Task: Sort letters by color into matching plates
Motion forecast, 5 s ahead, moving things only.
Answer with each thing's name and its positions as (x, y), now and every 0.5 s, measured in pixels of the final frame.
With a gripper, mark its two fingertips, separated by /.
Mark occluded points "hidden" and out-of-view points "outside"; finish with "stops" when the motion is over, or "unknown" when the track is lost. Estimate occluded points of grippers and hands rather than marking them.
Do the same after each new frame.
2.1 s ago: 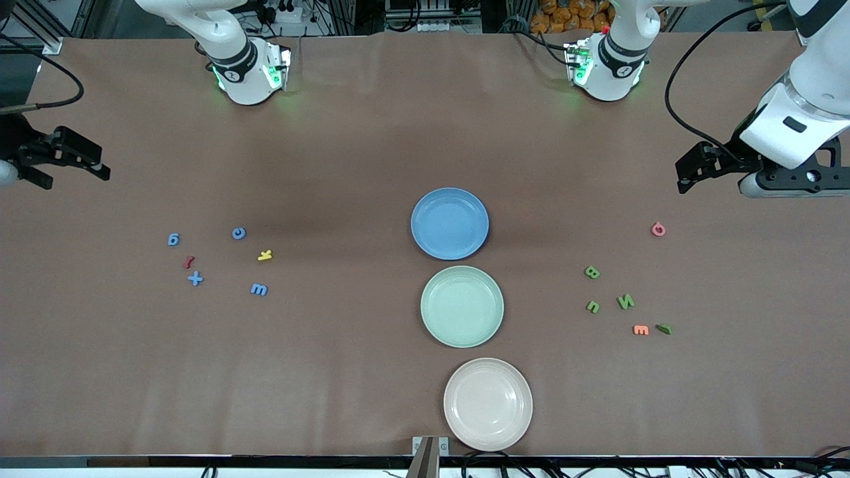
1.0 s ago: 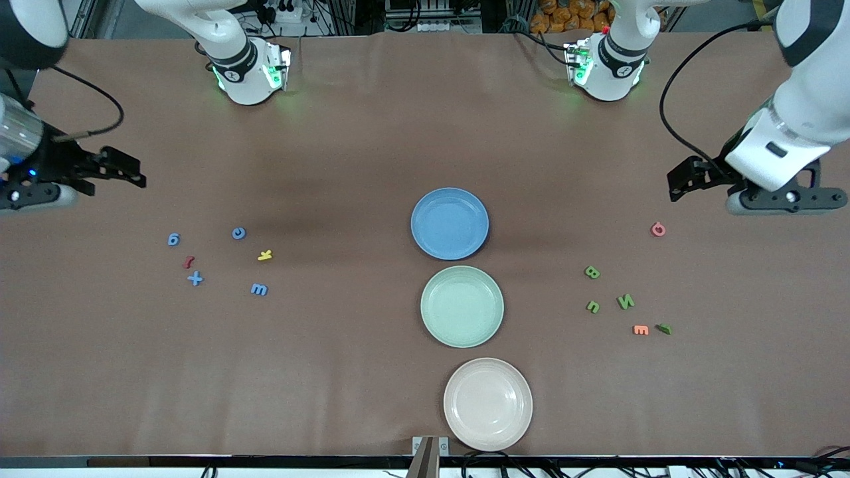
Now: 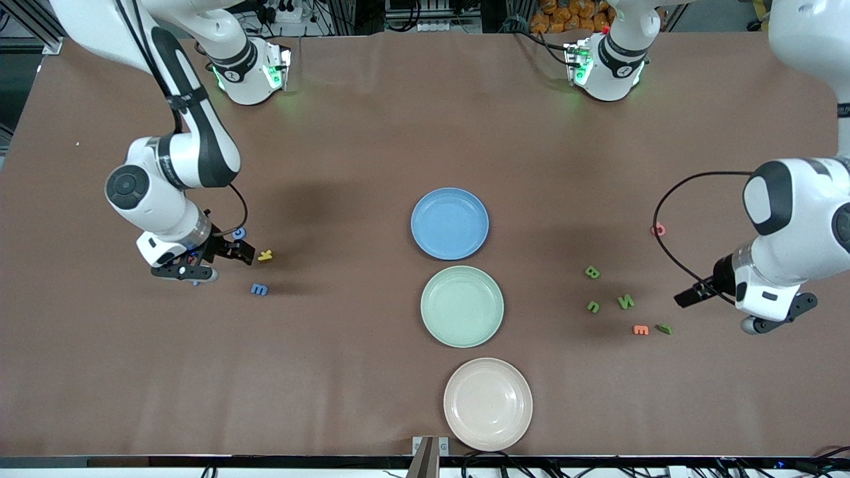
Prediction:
blue letter E: (259, 289) (259, 289) hidden hidden hidden hidden hidden hidden (437, 211) stops
robot's left gripper: (679, 302)/(713, 284) (678, 320)/(705, 297) (659, 323)/(685, 301) (655, 330)/(680, 309) (655, 336)/(679, 314) (662, 334)/(671, 325) (664, 334)/(667, 332) (651, 346)/(654, 343) (574, 330)/(578, 328) (522, 311)/(526, 310) (479, 299)/(488, 296)
robot's right gripper: (213, 260)/(248, 262) (232, 277)/(265, 281) (242, 286)/(272, 290) (247, 288)/(271, 292) (253, 292)/(267, 295) (283, 287)/(297, 290) (340, 265)/(354, 268) (393, 234)/(406, 237) (423, 210)/(437, 214) (422, 205)/(453, 214) (375, 200)/(411, 211)

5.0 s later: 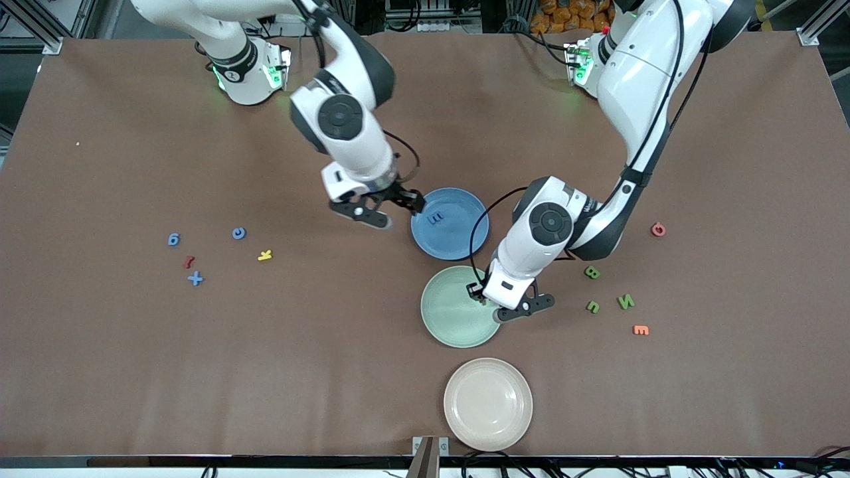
robot's left gripper: (480, 299)/(488, 297) (477, 308)/(508, 300) (510, 308)/(543, 296) (541, 312)/(563, 285) (575, 299)/(596, 271) (585, 290)/(601, 262) (584, 288)/(600, 260) (584, 290)/(600, 263) (584, 287)/(595, 268) (586, 283)/(591, 275) (567, 296)/(572, 288)
robot's right gripper: (380, 200)/(415, 212) (277, 190)/(316, 191) (227, 200)/(266, 196) (213, 217)/(248, 212) (218, 228)/(251, 224) (221, 233)/(250, 229) (224, 235)/(249, 232) (231, 236)/(243, 234) (234, 234)/(246, 233) (285, 229)/(297, 230) (370, 211)/(382, 214)

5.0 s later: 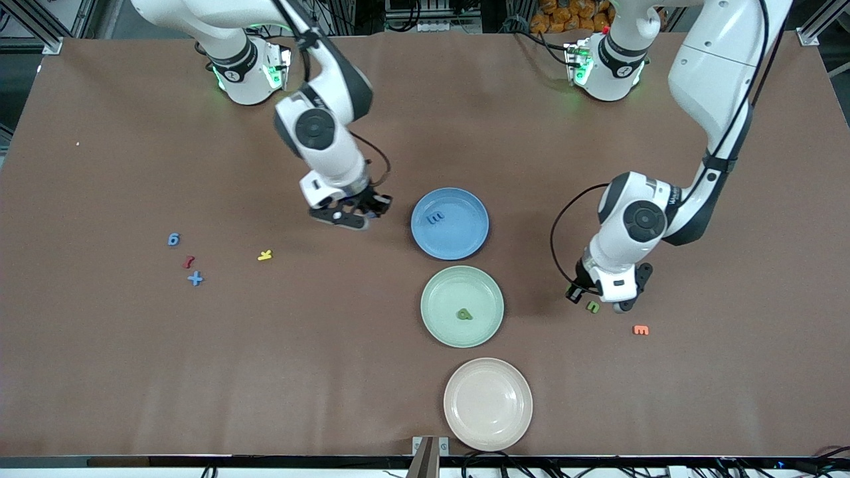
robot's left gripper: (569, 295)/(574, 287) (528, 298)/(535, 291) (484, 305)/(491, 298) (478, 315)/(498, 297) (523, 331)/(545, 306) (571, 330)/(590, 301) (579, 328)/(595, 298) (578, 326)/(594, 296) (585, 327)/(600, 297) (582, 325)/(597, 295) (585, 324)/(593, 306)
robot's right gripper: (366, 211)/(378, 214) (427, 201)/(439, 205) (427, 202)/(448, 210) (405, 209)/(433, 219) (316, 214)/(346, 219) (230, 242)/(263, 234) (179, 266)/(210, 251) (181, 277)/(207, 261) (180, 281)/(203, 266) (186, 281)/(206, 269) (191, 282)/(202, 275)

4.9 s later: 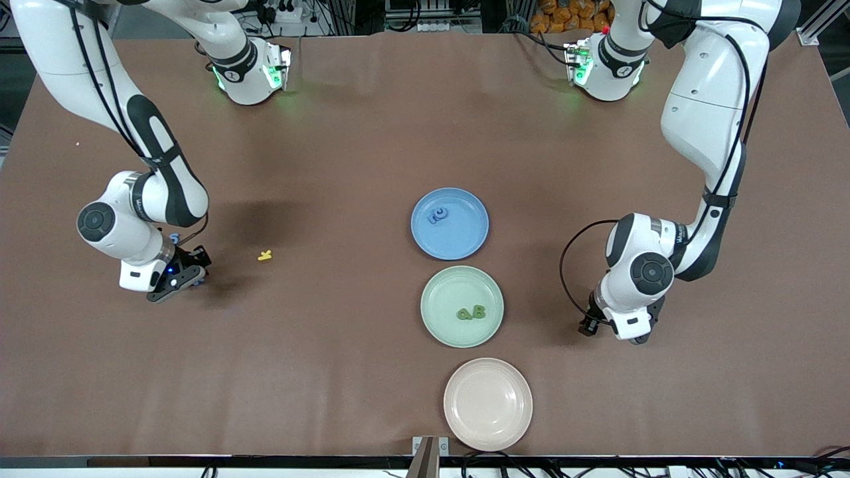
blue letter X: (195, 278) hidden hidden hidden hidden hidden hidden hidden (455, 206) stops
robot's left gripper: (584, 325)/(595, 302) (588, 320)/(591, 311) (578, 324)/(582, 315) (525, 318)/(530, 310) (478, 309)/(486, 301) (470, 315)/(492, 292) (520, 330)/(544, 306) (562, 317)/(593, 300) (603, 318)/(636, 302) (611, 312)/(642, 296) (608, 306)/(639, 291)
robot's right gripper: (190, 282)/(204, 272) (192, 280)/(202, 274) (214, 273)/(224, 268) (273, 259)/(284, 257) (347, 232)/(357, 232) (400, 209)/(410, 210) (433, 201)/(442, 204) (433, 202)/(454, 209) (416, 208)/(439, 215) (299, 218)/(326, 221) (219, 216)/(245, 217)

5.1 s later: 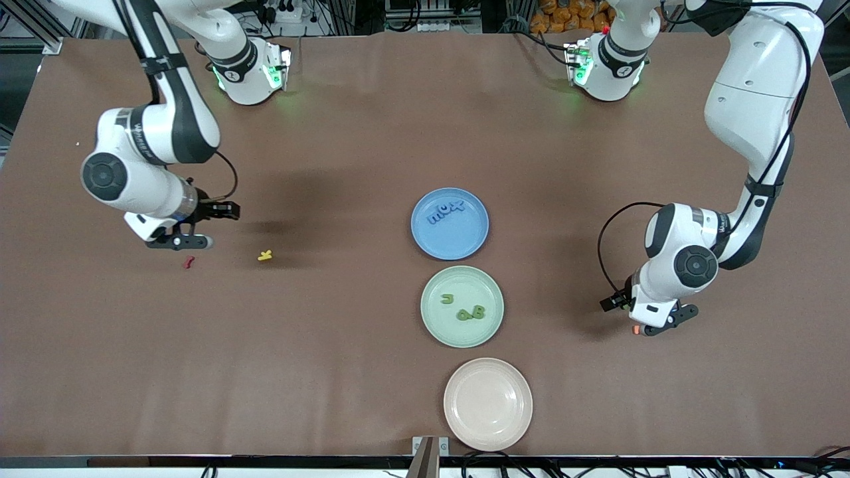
green letter N: (626, 301) hidden hidden (611, 313) (536, 293) (468, 277) (453, 292) stops
robot's left gripper: (608, 305)/(639, 290) (616, 304)/(642, 292) (621, 301)/(631, 296) (598, 313)/(609, 307) (512, 294)/(523, 288) (466, 275)/(478, 268) (479, 286)/(504, 267) (524, 298)/(551, 275) (554, 292)/(585, 271) (565, 284)/(600, 266) (599, 275)/(639, 263)
robot's right gripper: (212, 216)/(237, 216) (174, 219)/(198, 216) (158, 219)/(183, 215) (150, 219)/(174, 216) (155, 219)/(179, 216) (161, 221)/(182, 219) (167, 227)/(187, 226) (165, 232)/(185, 230) (164, 237)/(181, 235) (165, 240)/(179, 239) (170, 242)/(180, 241)

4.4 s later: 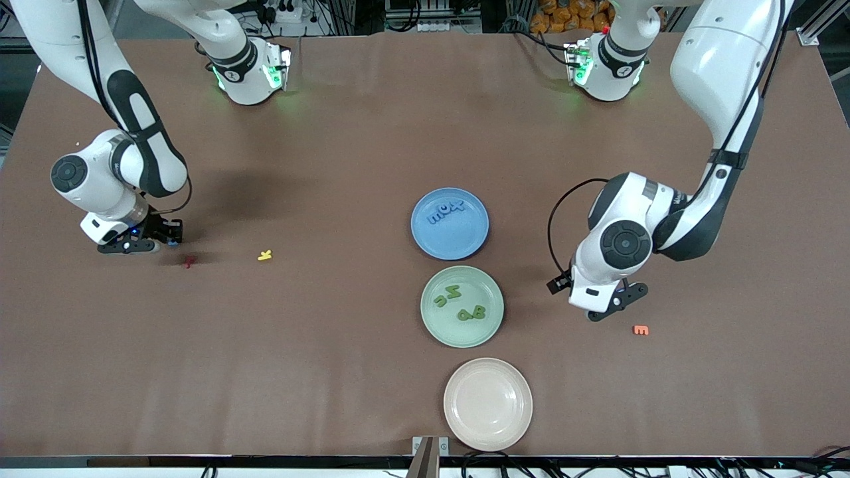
blue letter g: (174, 239) hidden hidden hidden hidden hidden hidden (424, 210) stops
robot's left gripper: (560, 285)/(593, 266) (593, 278)/(633, 265) (630, 249)/(675, 240) (653, 215)/(701, 208) (671, 192)/(721, 185) (705, 197)/(758, 189) (707, 194)/(762, 190) (705, 189)/(762, 192) (703, 190)/(759, 195) (700, 186)/(755, 190) (699, 186)/(754, 189)
robot's right gripper: (165, 240)/(179, 239) (169, 241)/(180, 241) (182, 238)/(191, 237) (215, 238)/(223, 238) (294, 234)/(303, 237) (368, 216)/(377, 219) (419, 198)/(428, 202) (424, 202)/(435, 208) (418, 204)/(438, 215) (404, 207)/(433, 225) (348, 197)/(382, 216)

